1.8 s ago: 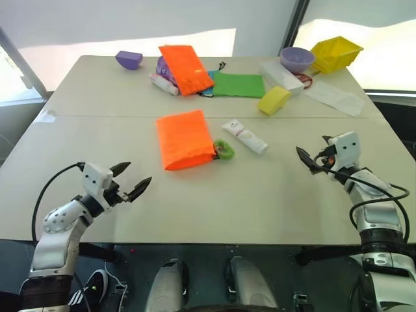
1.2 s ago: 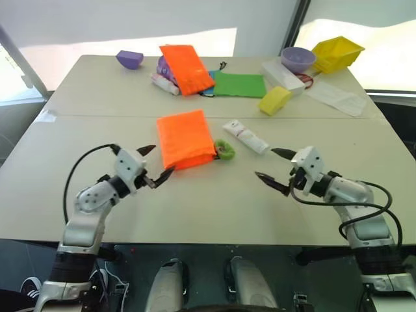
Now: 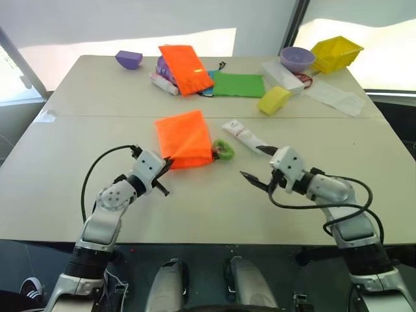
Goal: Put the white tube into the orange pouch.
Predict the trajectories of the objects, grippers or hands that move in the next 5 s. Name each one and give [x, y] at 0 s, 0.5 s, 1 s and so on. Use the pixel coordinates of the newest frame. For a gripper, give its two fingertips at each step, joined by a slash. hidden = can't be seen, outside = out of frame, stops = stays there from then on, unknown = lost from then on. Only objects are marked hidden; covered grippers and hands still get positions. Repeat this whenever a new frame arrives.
white tube: [246, 136] [246, 136] [246, 136] [225, 175] [210, 181] [204, 160] hidden hidden hidden hidden hidden
left gripper: [171, 157]/[174, 161] [172, 157]/[174, 160] [172, 157]/[175, 160] [173, 155]/[176, 158] [174, 154]/[177, 157] [178, 156]/[180, 159] [183, 157]/[186, 160] [184, 158]/[187, 161] [183, 160]/[187, 163] [183, 161]/[186, 164] [174, 163]/[177, 165]
right gripper: [255, 147]/[239, 171] [259, 138]/[246, 158] [257, 137]/[249, 152] [244, 174]/[237, 191] [235, 184]/[225, 198] [226, 168]/[217, 178] [214, 157]/[209, 165] [206, 151]/[202, 161] [202, 149]/[197, 161] [198, 147]/[192, 161] [218, 143]/[206, 155]

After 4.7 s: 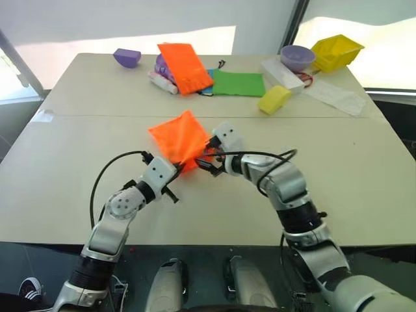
green fuzzy ring: hidden [220, 145] [220, 145] [227, 149] [239, 153] [237, 151] [237, 149] [237, 152] [236, 151] [235, 149] [234, 148]
left gripper: [182, 162]/[185, 164] [168, 163]/[172, 166] [167, 166]/[171, 169] [168, 166]/[173, 169] [170, 164]/[174, 167] [177, 150]/[189, 165] [211, 149]/[220, 164] [217, 154]/[225, 169] [222, 156]/[227, 168] [223, 157]/[226, 165] [223, 158]/[225, 165]
right gripper: [204, 147]/[194, 159] [228, 141]/[214, 152] [224, 145]/[214, 154] [229, 151]/[222, 157] [242, 157]/[238, 160] [240, 156]/[236, 159] [240, 154]/[236, 157] [239, 157]/[235, 159] [238, 156]/[234, 158] stops

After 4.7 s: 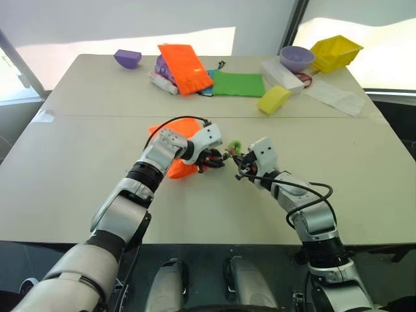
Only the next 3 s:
green fuzzy ring: [235, 148] [234, 147] [241, 141] [259, 127] [270, 126] [267, 129] [263, 143]
left gripper: [223, 157]/[226, 164] [223, 159]/[225, 165] [217, 160]/[219, 166] [203, 162]/[205, 170] [199, 164]/[201, 171] [202, 159]/[205, 174] [186, 137]/[194, 152]
right gripper: [236, 155]/[233, 157] [236, 154]/[232, 156] [243, 147]/[239, 149] [261, 133]/[258, 135] [271, 132]/[268, 135] [267, 136]/[262, 138] [269, 137]/[252, 149]

